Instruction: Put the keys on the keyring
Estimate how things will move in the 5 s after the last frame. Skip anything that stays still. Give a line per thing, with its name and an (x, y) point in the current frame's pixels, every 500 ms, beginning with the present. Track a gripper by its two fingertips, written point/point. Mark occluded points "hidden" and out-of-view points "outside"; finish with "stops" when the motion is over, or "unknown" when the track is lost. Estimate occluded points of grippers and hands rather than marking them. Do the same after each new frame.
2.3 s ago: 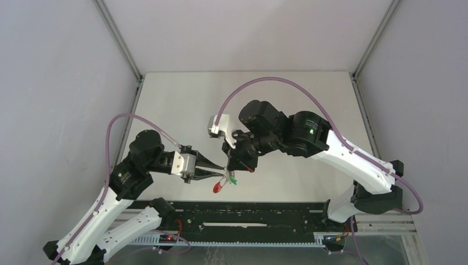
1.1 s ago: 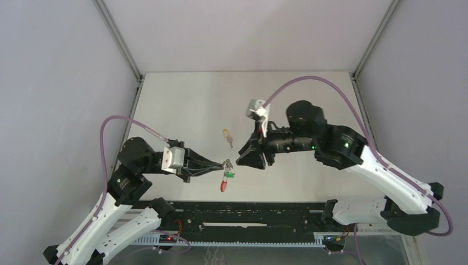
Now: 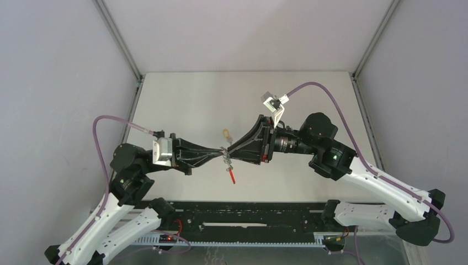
metal keyring holder with red handle: (229, 165) (225, 167) (225, 167) (223, 167) (224, 169) (224, 170) (226, 159) (225, 149) (226, 147) (231, 146) (231, 150)
key with green tag: (228, 163) (227, 163) (225, 163) (224, 165) (227, 166) (230, 166) (229, 152) (228, 137) (228, 135) hidden hidden
robot's left gripper: (223, 151)/(223, 151) (222, 150)/(222, 150) (222, 151)/(222, 151) (222, 155)/(222, 155) (223, 159)/(223, 159) (224, 161)/(224, 161) (223, 145)/(223, 145) (221, 133)/(221, 133) (220, 133)/(220, 133) (210, 131)/(219, 161) (216, 159)/(214, 173)
robot's right gripper: (227, 153)/(228, 149) (227, 156)/(228, 153) (228, 156)/(228, 156) (226, 159)/(226, 159) (229, 155)/(229, 155) (227, 157)/(227, 157) (237, 156)/(243, 138) (224, 159)/(236, 142) (227, 148)/(227, 148) (243, 141)/(243, 141) (236, 148)/(236, 148)

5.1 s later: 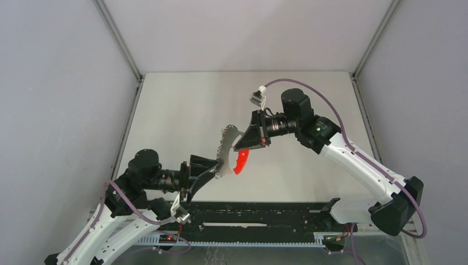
metal keyring holder with red handle: (231, 151) (229, 150) (228, 150) (228, 149) (228, 148) (229, 152) (233, 165) (234, 172) (234, 175) (236, 167) (232, 160)
key with green tag: hidden hidden hidden hidden hidden hidden (241, 175) (241, 179) (240, 187) hidden hidden
robot's left gripper: (219, 164)/(216, 175) (223, 170)/(222, 174) (222, 171)/(222, 172) (221, 163)/(222, 166) (221, 158)/(222, 160) (220, 159)/(220, 159) (223, 167)/(223, 167) (226, 170)/(226, 170) (225, 173)/(225, 173) (218, 141)/(222, 163) (216, 145)/(221, 161)
robot's right gripper: (235, 148)/(235, 148) (232, 149)/(232, 149) (232, 150)/(232, 150) (232, 144)/(232, 144) (232, 146)/(232, 146) (231, 144)/(234, 148) (243, 152)/(252, 145) (242, 182)/(242, 155) (231, 172)/(231, 162) (235, 161)/(235, 161) (231, 150)/(231, 150)

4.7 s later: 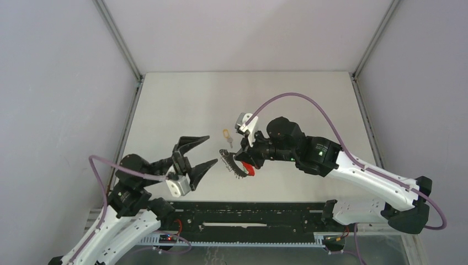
metal keyring holder with red handle: (237, 164) (230, 158) (229, 160) (229, 161) (230, 162) (230, 161) (230, 159) (226, 151) (229, 157) (236, 171) (235, 171)
key with green tag: hidden hidden hidden hidden (231, 177) (232, 187) (234, 186) (232, 174) (237, 181) (247, 197) (247, 196)
robot's left gripper: (211, 138)/(218, 159) (216, 144)/(221, 157) (222, 145)/(223, 151) (221, 144)/(221, 147) (219, 144)/(219, 144) (220, 143)/(220, 143) (221, 143)/(221, 143) (218, 134)/(218, 134) (223, 141)/(223, 141) (227, 148)/(227, 148) (227, 147)/(227, 147)
robot's right gripper: (235, 156)/(235, 156) (230, 150)/(230, 150) (228, 151)/(228, 151) (228, 152)/(228, 152) (228, 153)/(228, 153) (229, 153)/(229, 153) (230, 154)/(230, 154) (224, 155)/(228, 149) (235, 148)/(241, 138) (232, 152)/(236, 142) (230, 153)/(233, 145)

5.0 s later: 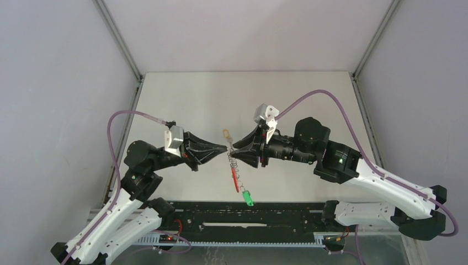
metal keyring holder with red handle: (235, 171) (229, 160) (235, 168) (233, 183) (231, 175) (230, 181) (230, 167) (224, 165) (226, 173) (230, 171) (225, 173)
key with green tag: (247, 196) (228, 158) (234, 164) (237, 195) (233, 182) (232, 196) (232, 170) (227, 169) (230, 185) (234, 177) (233, 185)
robot's left gripper: (227, 147)/(227, 147) (227, 148)/(227, 148) (227, 148)/(228, 158) (229, 158)/(229, 167) (229, 166)/(229, 169) (229, 168)/(229, 168) (226, 152)/(226, 152) (222, 154)/(222, 154) (227, 154)/(227, 154) (228, 156)/(228, 156) (226, 158)/(226, 158)
robot's right gripper: (231, 153)/(233, 145) (230, 150)/(230, 150) (236, 159)/(236, 159) (231, 164)/(231, 164) (229, 166)/(229, 166) (228, 168)/(228, 168) (242, 161)/(246, 149) (245, 153)/(250, 143) (240, 162)/(242, 150) (241, 165)/(242, 154) (233, 169)/(234, 159)

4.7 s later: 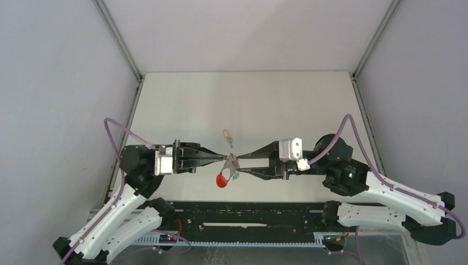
metal keyring holder with red handle: (227, 170) (223, 176) (227, 175) (231, 164) (232, 168) (231, 172) (231, 173) (231, 171) (229, 167) (222, 167) (216, 169)
key with green tag: (235, 176) (230, 193) (232, 184) (233, 168) (236, 179) (235, 181) (234, 178) (235, 177) (234, 175) (226, 170) (222, 169)
robot's left gripper: (227, 157)/(227, 157) (226, 159)/(226, 159) (227, 158)/(227, 158) (227, 151)/(227, 151) (228, 150)/(228, 150) (229, 151)/(229, 156) (230, 158)/(230, 160) (230, 161)/(230, 161) (226, 145)/(226, 145) (213, 148)/(213, 148) (211, 160)/(211, 160)
robot's right gripper: (237, 169)/(237, 158) (229, 167)/(230, 156) (227, 161)/(227, 156) (232, 158)/(234, 145) (228, 155)/(229, 149) (230, 153)/(230, 153) (230, 157)/(230, 157) (230, 159)/(230, 159) (239, 144)/(250, 123) (239, 129)/(253, 124) (220, 136)/(232, 134)

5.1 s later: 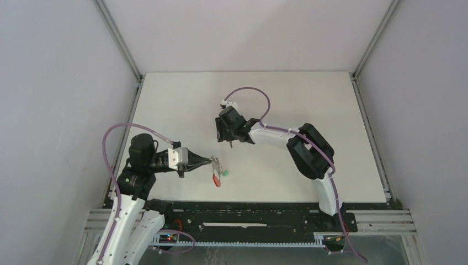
key with green tag: (224, 173) (223, 173) (219, 170) (218, 179) (220, 183) (221, 182) (220, 181) (222, 176) (222, 171) (220, 176) (222, 168)
key with yellow tag: (227, 138) (227, 138) (227, 138) (229, 139) (240, 146) (251, 154) stops
robot's right gripper: (220, 136)/(231, 134) (223, 138)/(232, 137) (227, 137)/(231, 137) (231, 136)/(231, 136) (245, 146)/(245, 146) (255, 149)/(259, 148) (254, 153)/(262, 152) (252, 154)/(269, 153) (247, 158)/(259, 160) (249, 150)/(260, 153) (251, 146)/(262, 149)

